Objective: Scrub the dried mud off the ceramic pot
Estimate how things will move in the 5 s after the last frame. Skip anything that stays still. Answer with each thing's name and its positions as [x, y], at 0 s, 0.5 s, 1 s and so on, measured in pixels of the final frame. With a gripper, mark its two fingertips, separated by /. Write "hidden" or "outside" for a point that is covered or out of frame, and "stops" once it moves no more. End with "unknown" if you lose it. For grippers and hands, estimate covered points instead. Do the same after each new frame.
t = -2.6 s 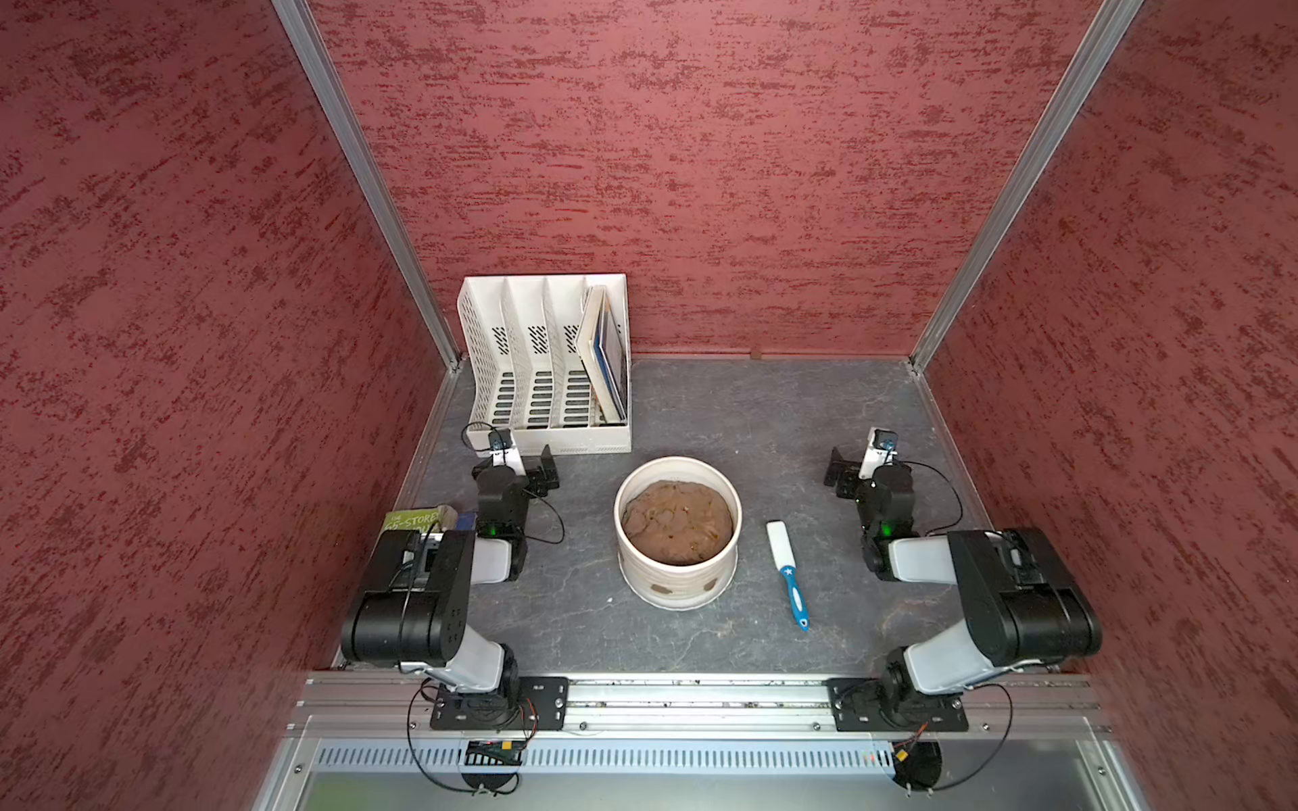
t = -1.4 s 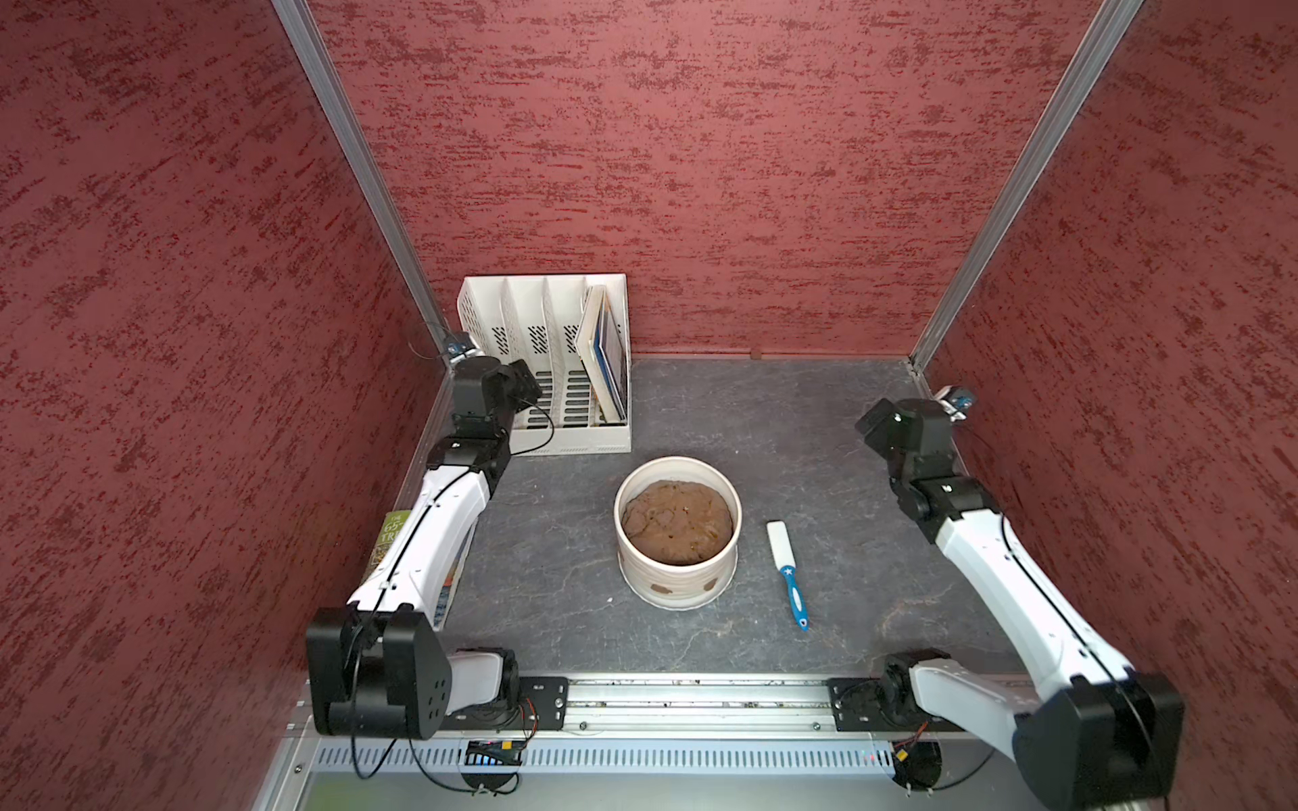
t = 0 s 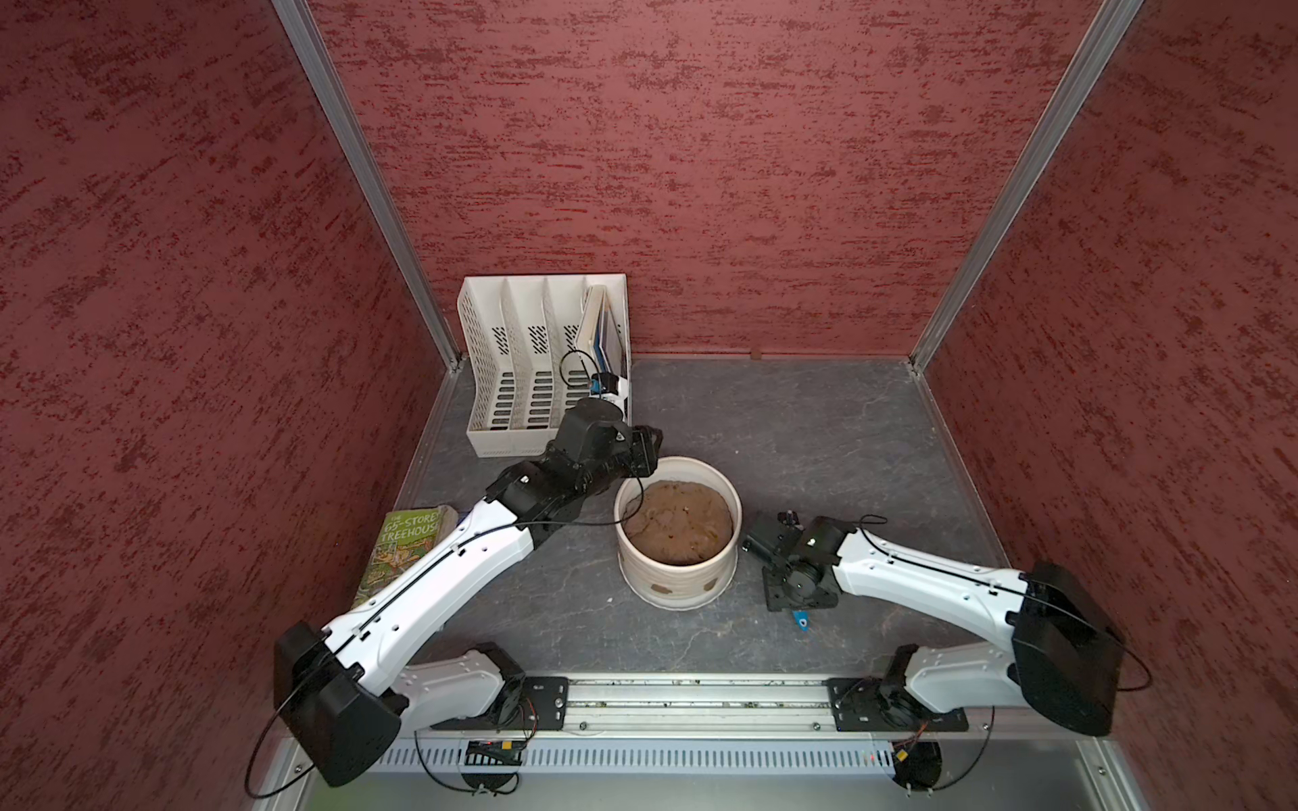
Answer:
white and blue scrub brush: [787, 570] [790, 550] [793, 531] [733, 434] [704, 415] [693, 418] [674, 412] [667, 428] [666, 430] [665, 432] [681, 433]
robot's left gripper: [638, 436]/[661, 435] [635, 440]/[659, 438] [619, 426]/[662, 418] [678, 403]/[696, 412] [704, 405]/[710, 416] [708, 396]/[710, 399] [667, 395]/[677, 387] [663, 414]/[672, 402] [660, 418]/[669, 406] [660, 423]/[668, 411] [653, 427]/[668, 407]
robot's right gripper: [775, 596]/[809, 593] [790, 604]/[804, 603] [789, 565]/[803, 565] [712, 466]/[720, 464] [686, 471]/[691, 468] [685, 473]/[690, 470] [696, 456]/[742, 449] [668, 479]/[689, 469] [677, 466]/[689, 460] [675, 464]/[687, 460] [685, 461]/[691, 458]

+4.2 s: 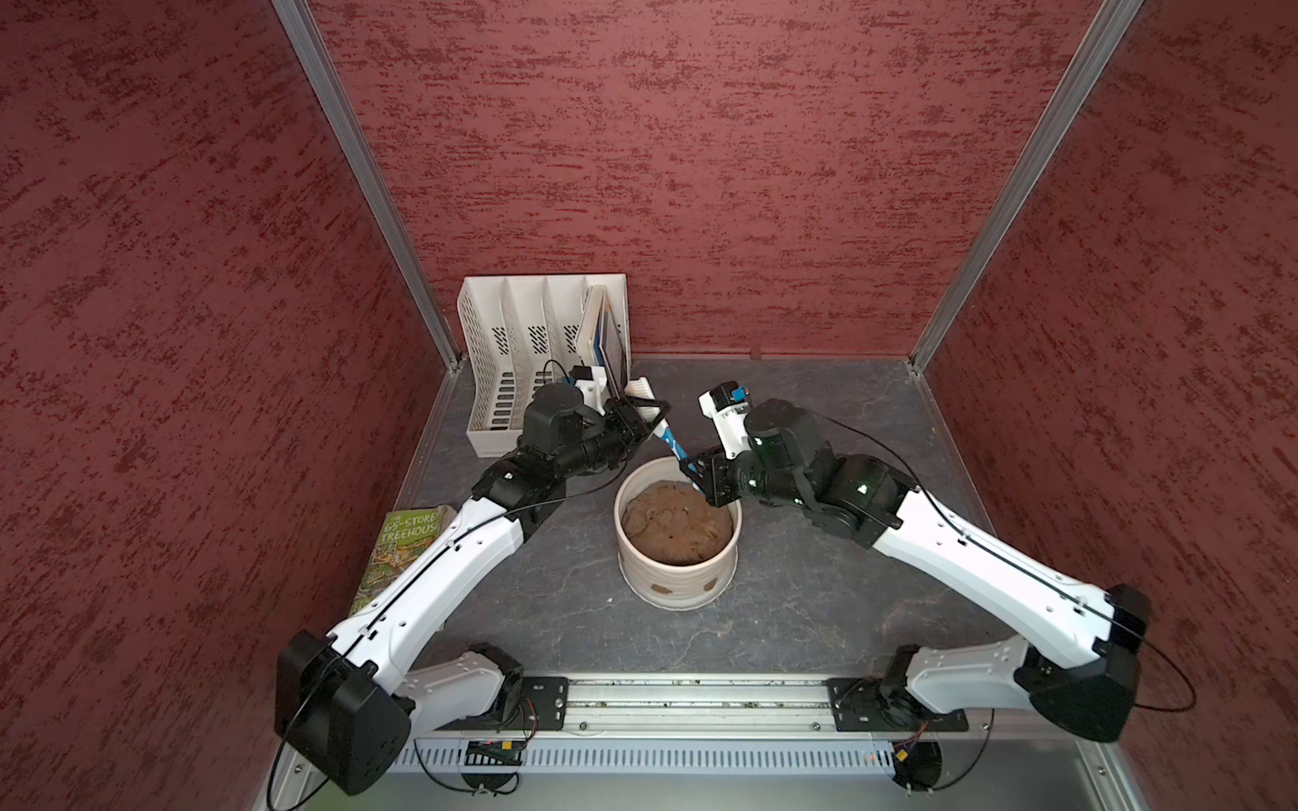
white and blue scrub brush: [665, 430] [665, 432] [720, 430] [788, 510] [806, 573] [785, 584] [775, 574] [769, 570] [765, 572] [761, 569] [764, 560]
robot's left gripper: [660, 419]/[668, 407] [660, 423]/[668, 410] [631, 439]/[657, 418] [606, 471]/[643, 463] [617, 493]/[653, 488] [615, 488]/[648, 483] [617, 485]/[647, 481] [620, 478]/[646, 475] [622, 480]/[645, 477] stops
robot's right gripper: [681, 463]/[688, 460] [678, 462]/[685, 460] [717, 460]/[724, 458] [812, 526]/[820, 526] [812, 597]/[820, 598] [795, 619]/[803, 617] [790, 604]/[798, 602] [775, 604]/[783, 602] [775, 608]/[783, 607] [763, 602]/[771, 601] [758, 589]/[765, 588]

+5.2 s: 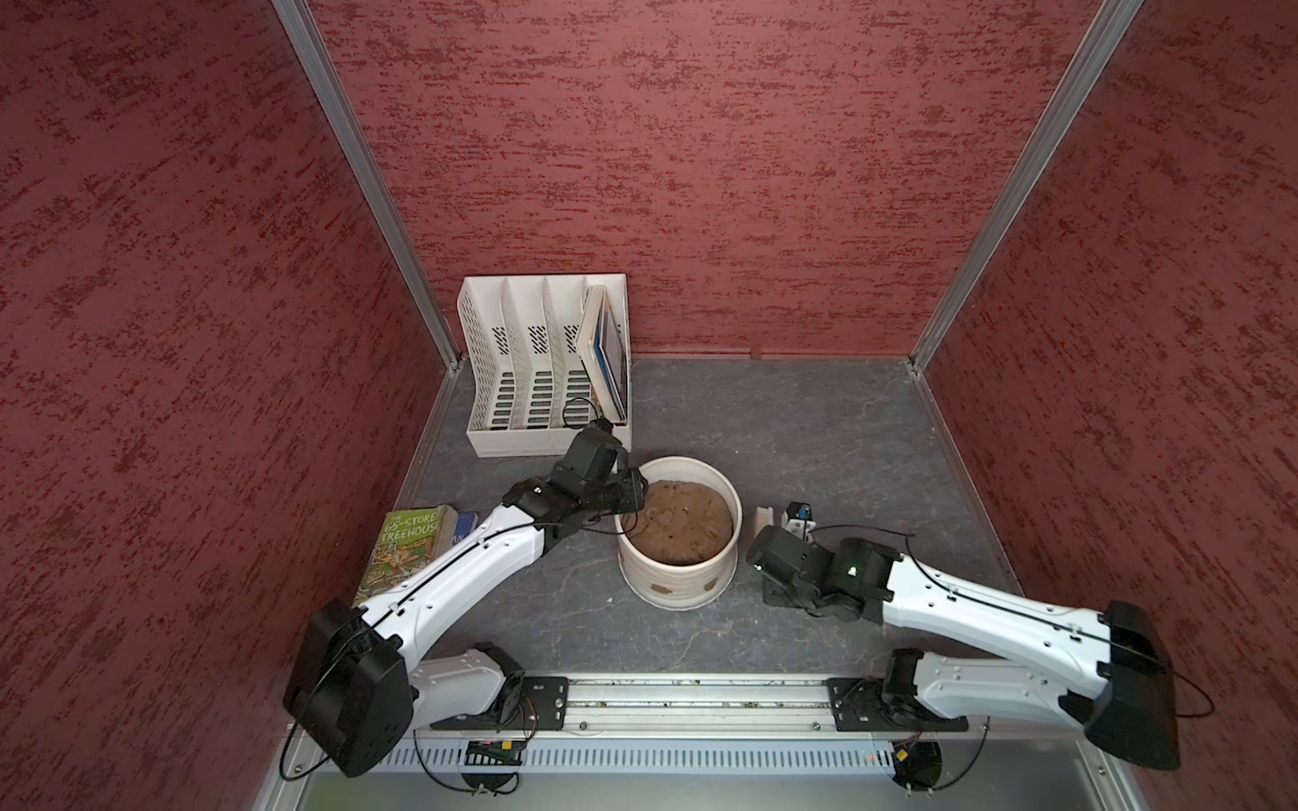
white and blue scrub brush: [769, 556] [786, 559] [782, 594] [762, 592] [759, 576] [764, 550] [784, 542] [787, 539] [789, 541] [771, 551] [756, 545]
white ceramic pot with soil: [677, 533] [677, 533] [677, 533] [677, 533] [678, 533] [680, 532] [685, 526] [685, 525] [700, 507] [681, 511] [681, 511]
robot's left gripper: [624, 489]/[647, 486] [625, 490]/[646, 487] [626, 490]/[641, 487] [627, 489]/[639, 488] [628, 489]/[638, 489] [628, 489]/[638, 490] [623, 494]/[639, 492] [639, 460]/[667, 460] [643, 473]/[650, 474] [624, 485]/[631, 484] [625, 485]/[631, 485]
robot's right gripper: [774, 578]/[782, 579] [793, 583]/[800, 583] [797, 630]/[805, 628] [771, 625]/[779, 623] [763, 606]/[770, 605] [768, 575]/[775, 575] [786, 567]/[793, 568] [789, 565]/[796, 566] [791, 567]/[798, 567] [775, 579]/[782, 579] [760, 572]/[767, 571]

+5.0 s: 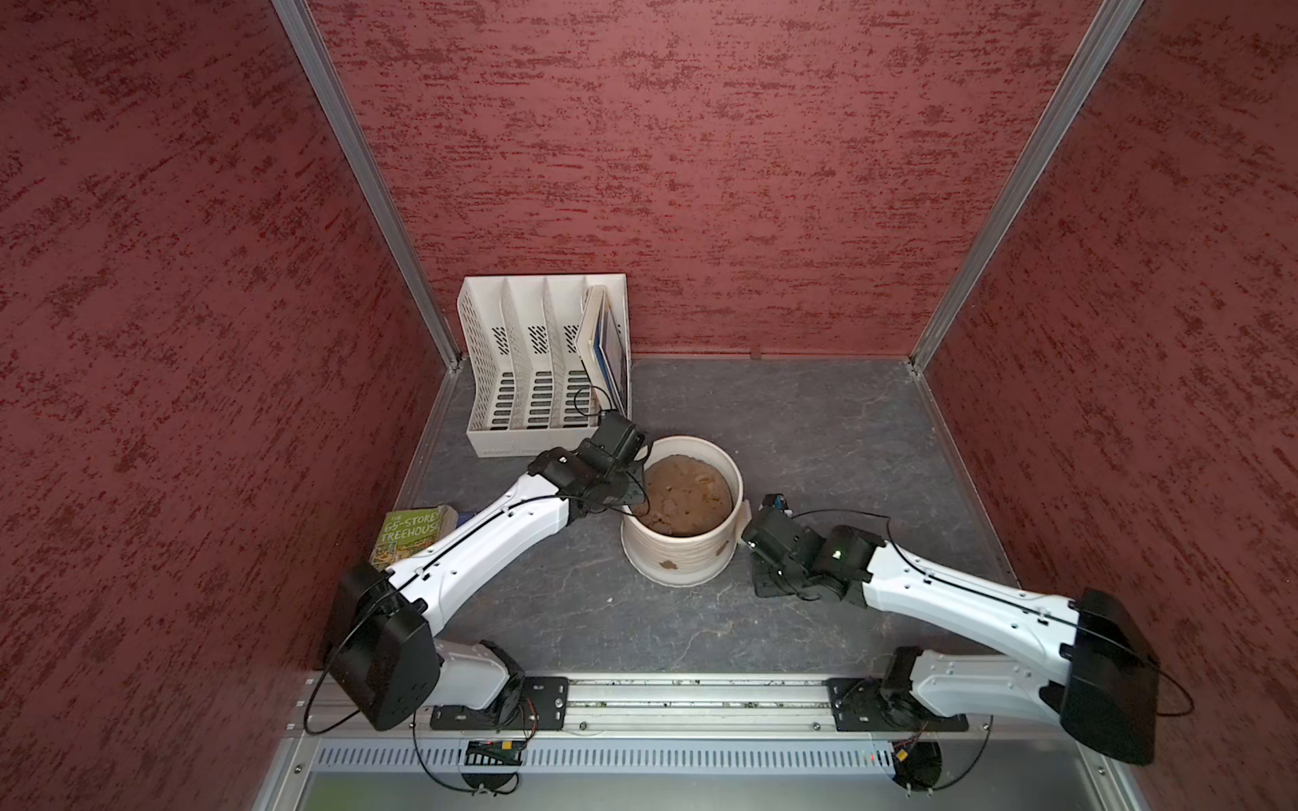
white and blue scrub brush: [756, 545] [775, 529] [773, 532] [776, 535] [779, 535] [783, 536] [785, 545] [770, 555] [766, 550] stops
robot's left gripper: [625, 485]/[631, 485] [625, 485]/[632, 484] [611, 505]/[628, 501] [622, 472]/[655, 467] [628, 466]/[648, 465] [628, 482]/[636, 482] [612, 500]/[629, 496] [618, 480]/[635, 477] stops
robot's right gripper: [760, 572]/[767, 570] [782, 552]/[789, 552] [778, 556]/[785, 556] [779, 563]/[786, 563] [779, 562]/[787, 563] [784, 563]/[792, 563] [786, 572]/[793, 573] [772, 584]/[780, 583] [769, 578]/[776, 577] [768, 582]/[776, 581] [762, 589]/[770, 587]

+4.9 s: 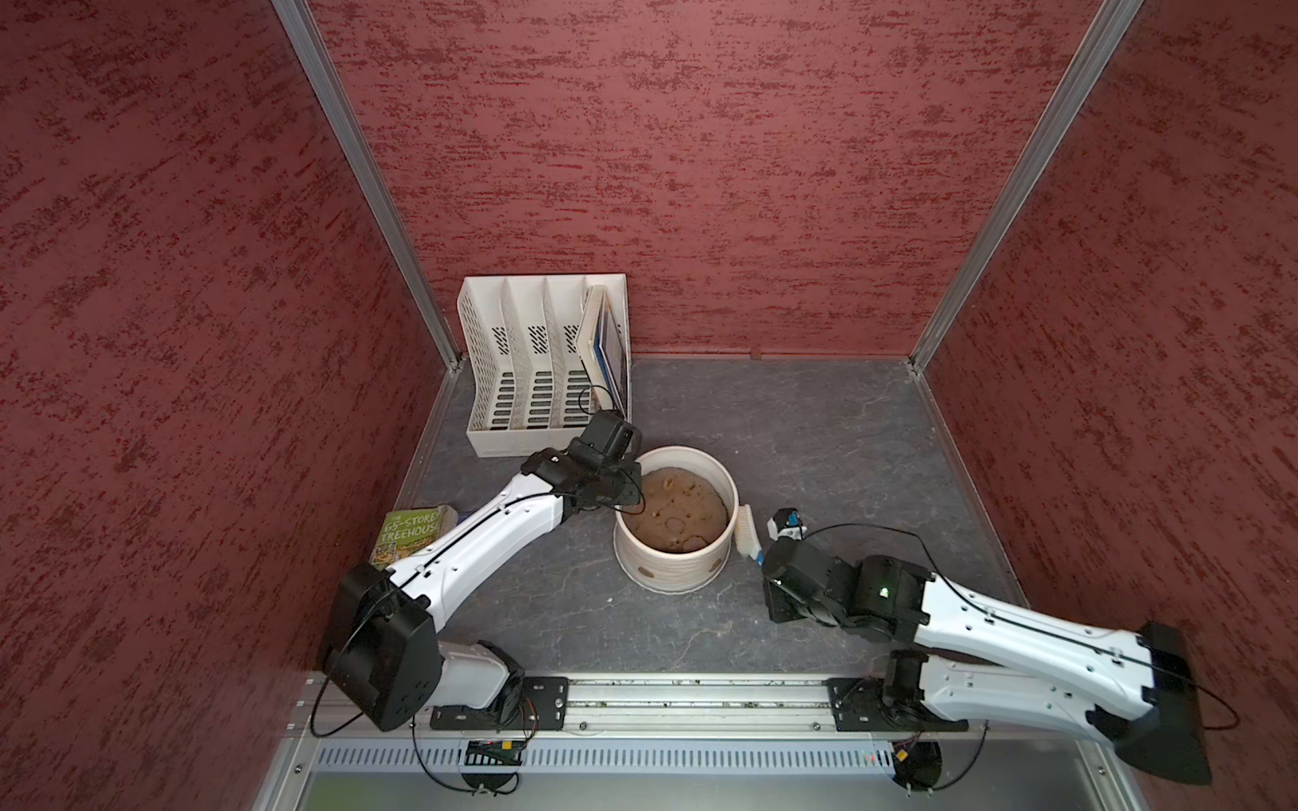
white and blue scrub brush: [759, 558] [763, 560] [782, 560] [789, 557] [790, 556] [789, 556] [789, 556] [789, 558] [781, 559] [778, 552] [764, 554]
robot's right gripper: [764, 587]/[771, 586] [772, 587]/[780, 586] [794, 592]/[802, 592] [792, 584]/[800, 585] [793, 583]/[800, 584] [792, 584]/[800, 585] [791, 583]/[799, 583] [790, 585]/[797, 586] [783, 591]/[790, 591] [783, 582]/[790, 582] [773, 584]/[780, 583]

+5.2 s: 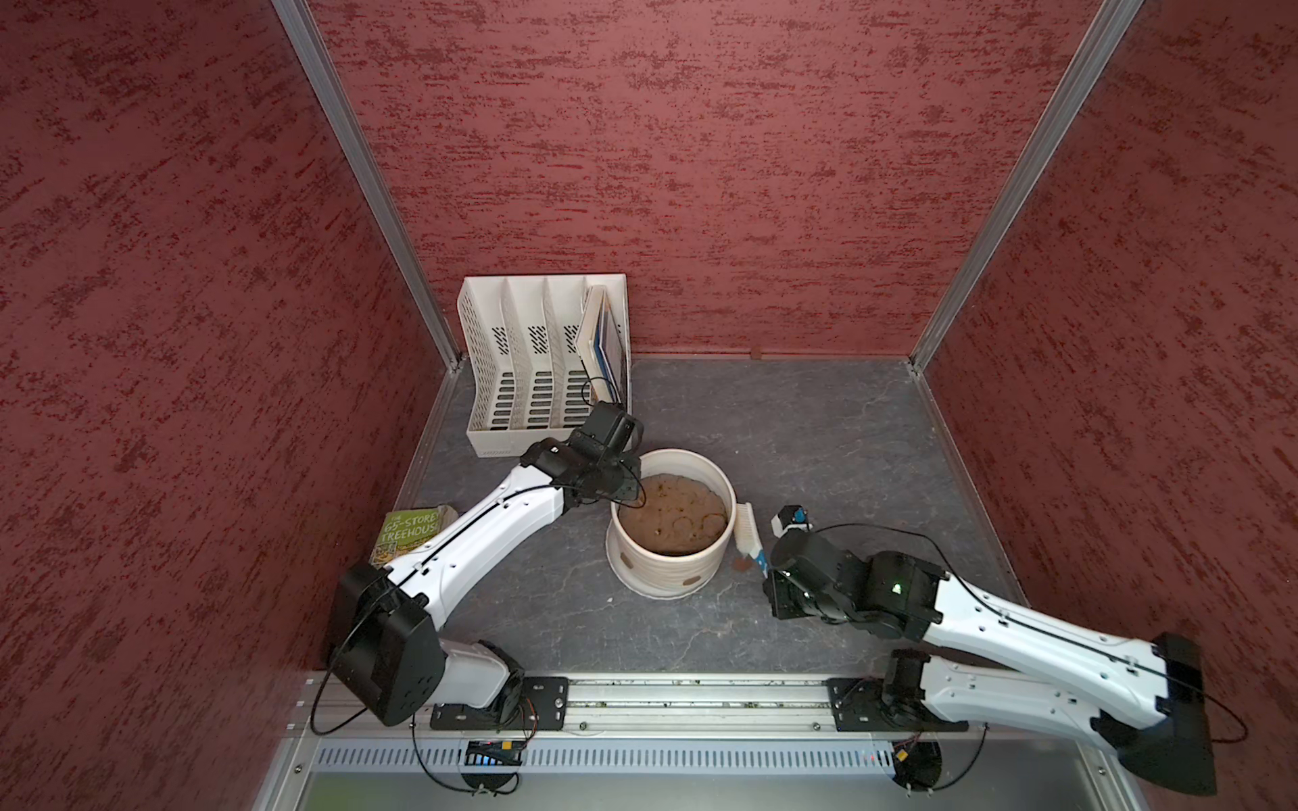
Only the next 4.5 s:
white and blue scrub brush: [759, 556] [758, 560] [755, 562] [782, 556] [795, 547] [788, 537] [778, 536] stops
robot's left gripper: [622, 479]/[630, 480] [623, 481]/[631, 481] [625, 483]/[632, 484] [623, 486]/[629, 487] [602, 500]/[607, 500] [597, 470]/[629, 466] [607, 463]/[640, 462] [619, 457]/[645, 456] stops
robot's right gripper: [764, 587]/[771, 586] [759, 594]/[766, 593] [760, 590]/[768, 589] [784, 590]/[792, 590] [806, 578]/[814, 578] [789, 569]/[796, 569] [778, 569]/[785, 568] stops

